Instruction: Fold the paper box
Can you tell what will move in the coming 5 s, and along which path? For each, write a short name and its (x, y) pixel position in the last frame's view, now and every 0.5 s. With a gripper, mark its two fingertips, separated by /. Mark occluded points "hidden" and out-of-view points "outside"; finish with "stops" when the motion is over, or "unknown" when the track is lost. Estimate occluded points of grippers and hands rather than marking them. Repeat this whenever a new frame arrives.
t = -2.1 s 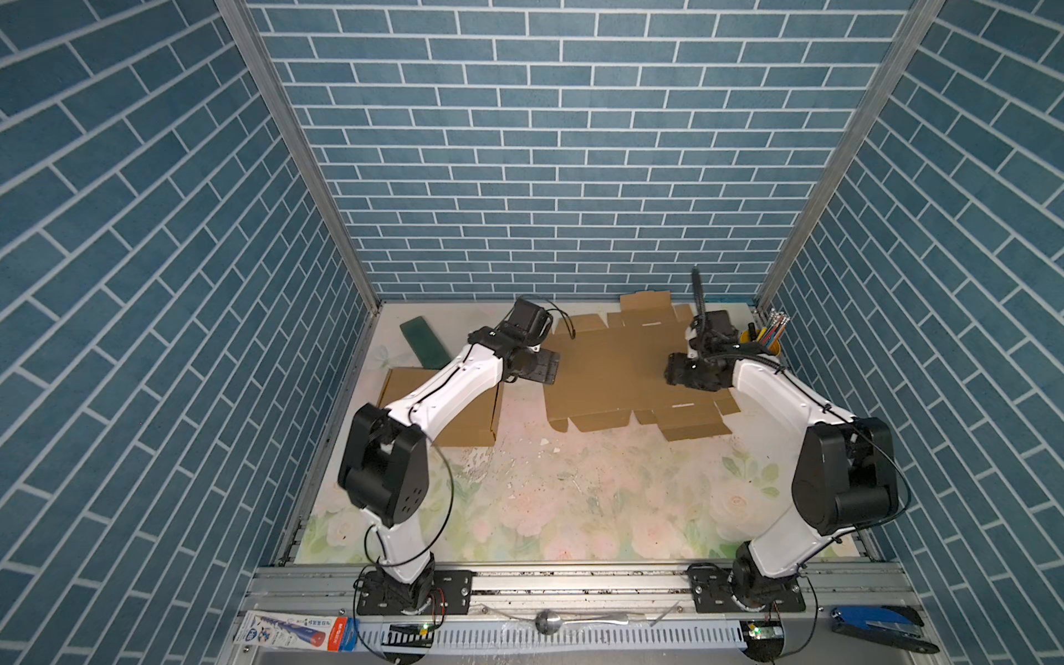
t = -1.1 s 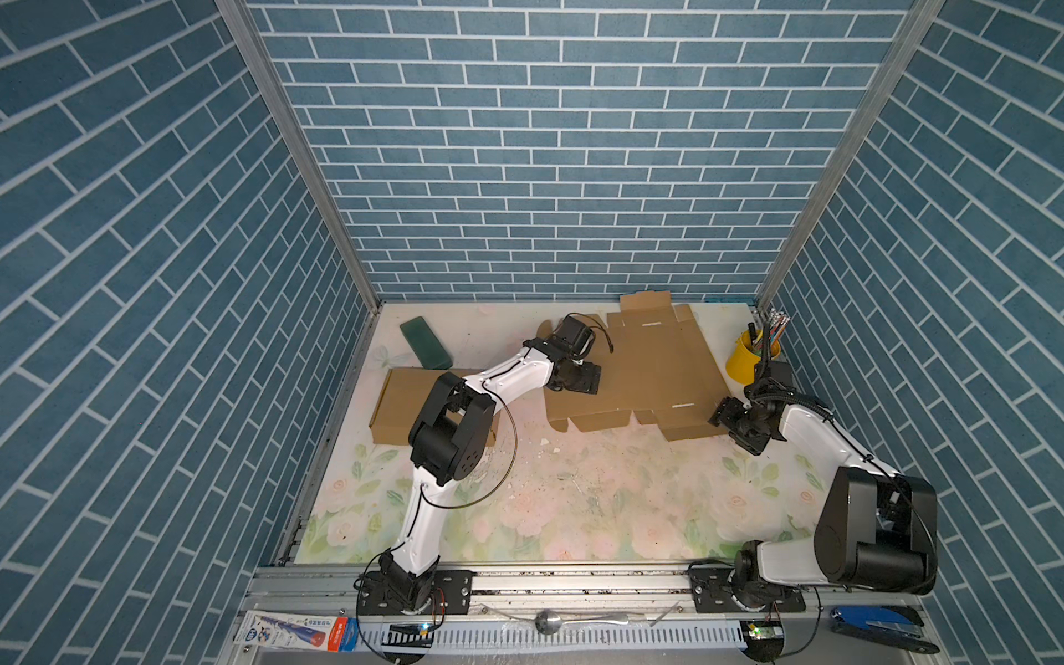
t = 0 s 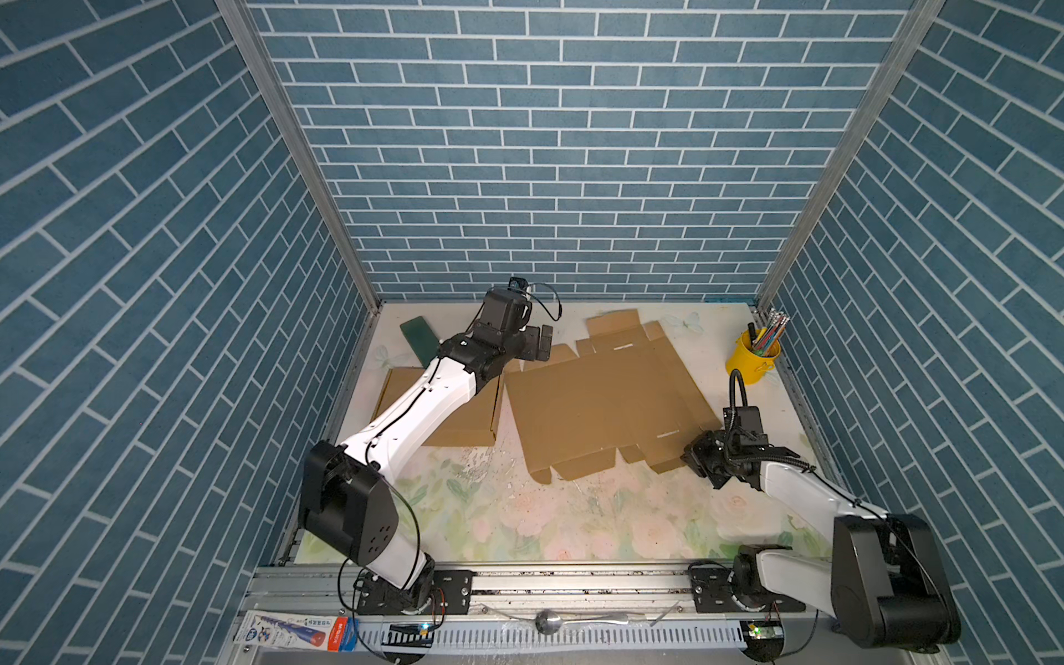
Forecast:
unfolded brown cardboard box: (607, 401) (608, 408) (609, 411) (609, 411) (609, 411) (609, 411) (620, 406) (633, 399) (642, 400) (637, 420) (632, 435)
robot's left gripper: (505, 327)/(546, 333) (498, 313)/(527, 315) (586, 374)/(611, 384) (593, 396)/(614, 404) (586, 409)/(604, 415) (587, 409)/(602, 414) (587, 410)/(602, 415) (592, 411)/(606, 415) (588, 398)/(603, 402) (571, 443)/(586, 445) (570, 444)/(586, 447)
robot's right gripper: (683, 458)/(683, 459) (696, 438)/(718, 455) (708, 391)/(732, 403) (690, 395)/(715, 409) (682, 398)/(699, 407) (672, 389)/(686, 390) (677, 387)/(685, 386) (680, 376)/(681, 376) (686, 332)/(687, 331) (658, 358)/(658, 357) (649, 373)/(649, 372)

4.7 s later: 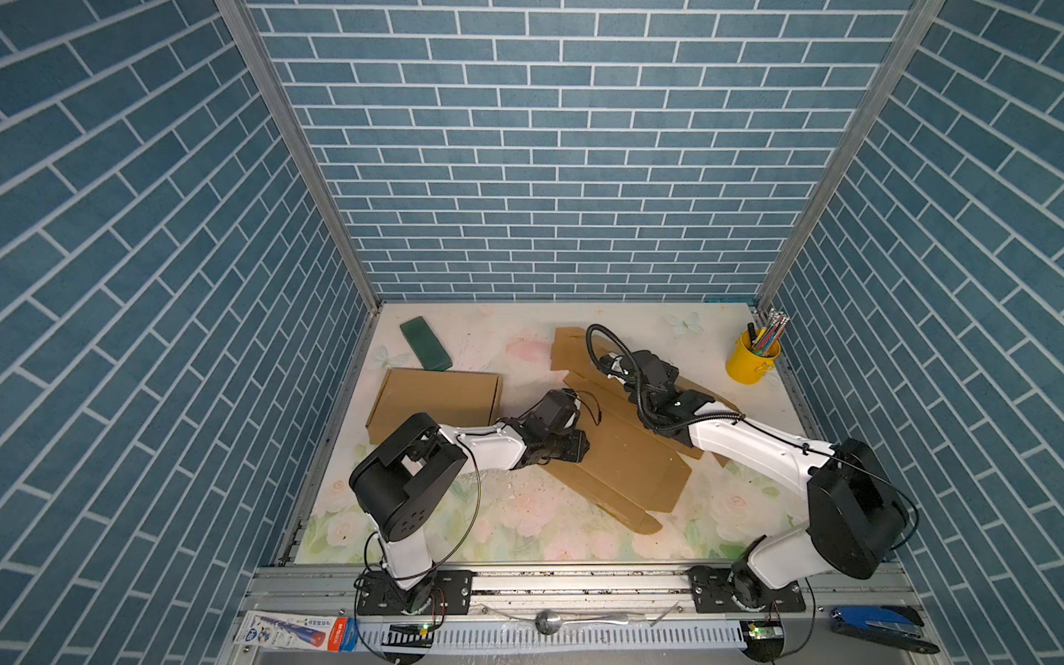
robot's left gripper: (574, 445)/(589, 447) (556, 417)/(573, 420) (540, 331)/(567, 330) (569, 344)/(594, 346) (588, 354)/(609, 357) (570, 361)/(590, 363) (548, 388)/(565, 386) (552, 392)/(573, 391) (562, 392)/(580, 391) (578, 399)/(596, 399) (545, 363)/(565, 365)

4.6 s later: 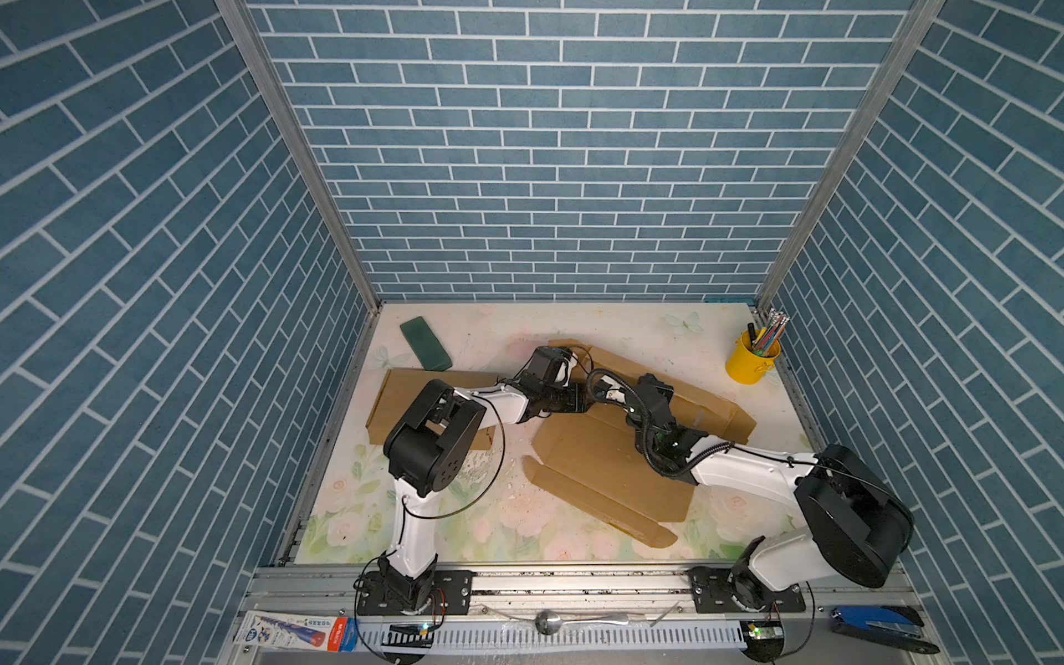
robot's left gripper: (578, 399)/(596, 399) (531, 349)/(550, 351) (523, 344)/(542, 347) (547, 355)/(562, 364) (559, 373)/(572, 383) (556, 389)/(570, 400) (563, 395)/(578, 407) (567, 391)/(578, 399) (570, 390)/(573, 391) (563, 387)/(574, 392) (562, 380)/(573, 385)

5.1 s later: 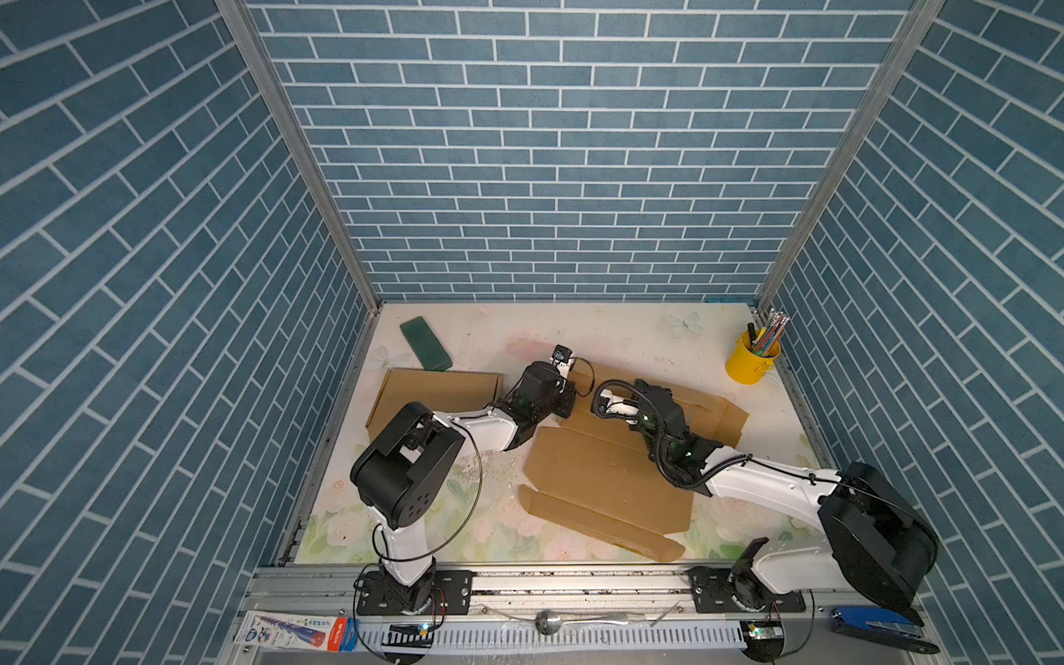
unfolded brown cardboard box: (623, 459) (620, 461) (619, 462) (617, 462) (617, 461) (617, 461) (610, 437) stops
robot's left gripper: (565, 380)/(572, 383) (561, 378)/(572, 381) (564, 366)/(573, 370) (556, 371)/(570, 376) (551, 394)/(564, 398) (560, 395)/(562, 395) (549, 379)/(551, 380) (537, 386)/(538, 386) stops
robot's right gripper: (638, 382)/(638, 382) (636, 382)/(636, 382) (635, 383)/(635, 383) (634, 384)/(634, 383) (633, 384)/(634, 383) (633, 384)/(633, 382) (631, 404)/(648, 378) (668, 375)/(687, 375) (671, 374)/(696, 387) (658, 370)/(674, 380) (660, 376)/(682, 387)

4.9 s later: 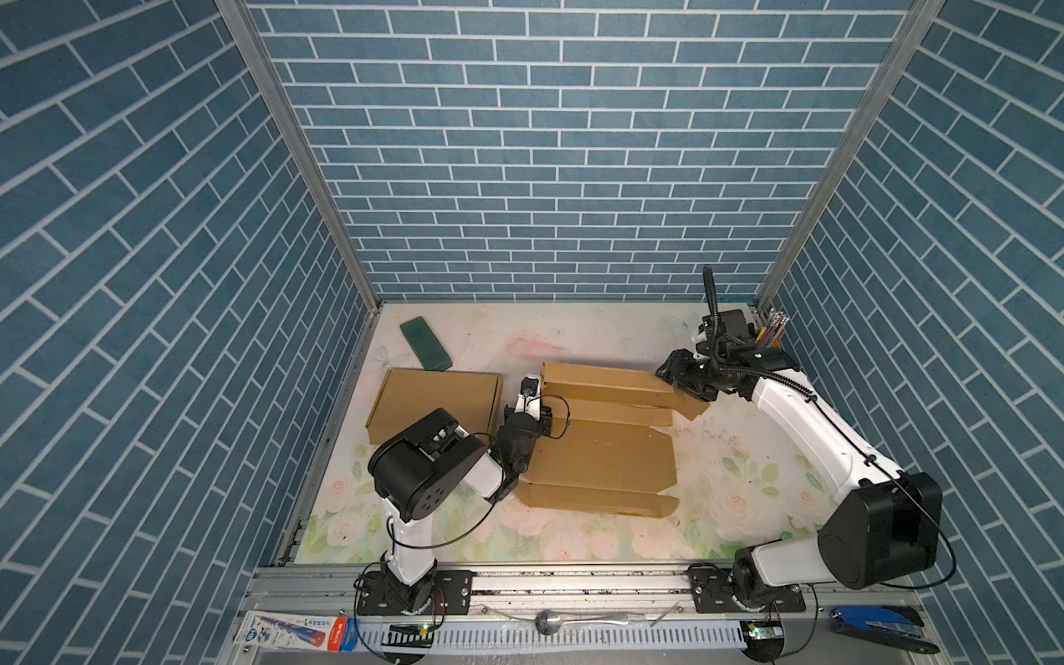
robot's right gripper: (658, 373)/(678, 384) (654, 377)/(676, 388) (653, 372)/(667, 381) (686, 375)/(696, 383) (687, 420)/(688, 421) (685, 408)/(685, 408) (701, 396)/(718, 400) (689, 398)/(705, 397) (693, 391)/(694, 391) (681, 405)/(681, 405) (652, 413)/(656, 412)

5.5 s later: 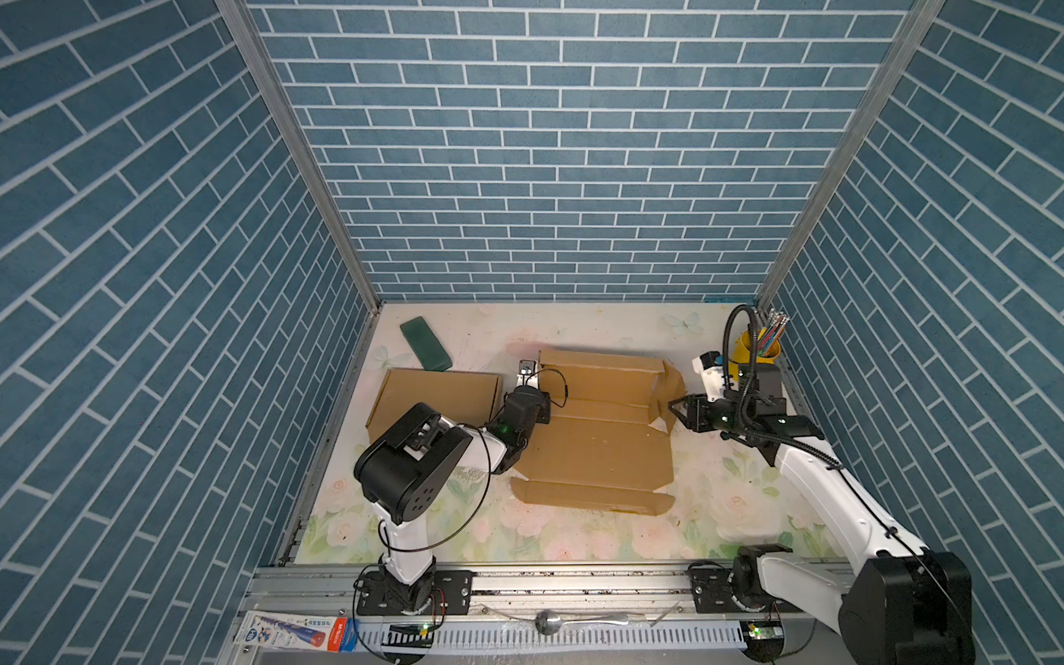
unfolded brown cardboard box: (598, 429) (601, 429) (601, 429) (597, 429) (597, 429) (602, 429) (612, 429) (623, 432) (635, 447) (646, 460) (650, 465)
robot's left gripper: (535, 386)/(537, 386) (535, 386)/(537, 386) (535, 386)/(537, 386) (537, 385)/(538, 385) (537, 385)/(539, 385) (540, 385)/(542, 385) (543, 390)/(545, 390) (550, 407)/(552, 407) (555, 448)/(561, 446) (534, 430)/(558, 427) (561, 413)/(583, 417)
robot's right gripper: (669, 405)/(682, 404) (718, 363)/(732, 366) (693, 367)/(704, 367) (661, 400)/(671, 397) (651, 398)/(663, 392) (654, 385)/(663, 381) (664, 373)/(665, 373) (673, 376)/(675, 375) (667, 394)/(668, 393) (662, 401)/(663, 400) (647, 401)/(651, 397)

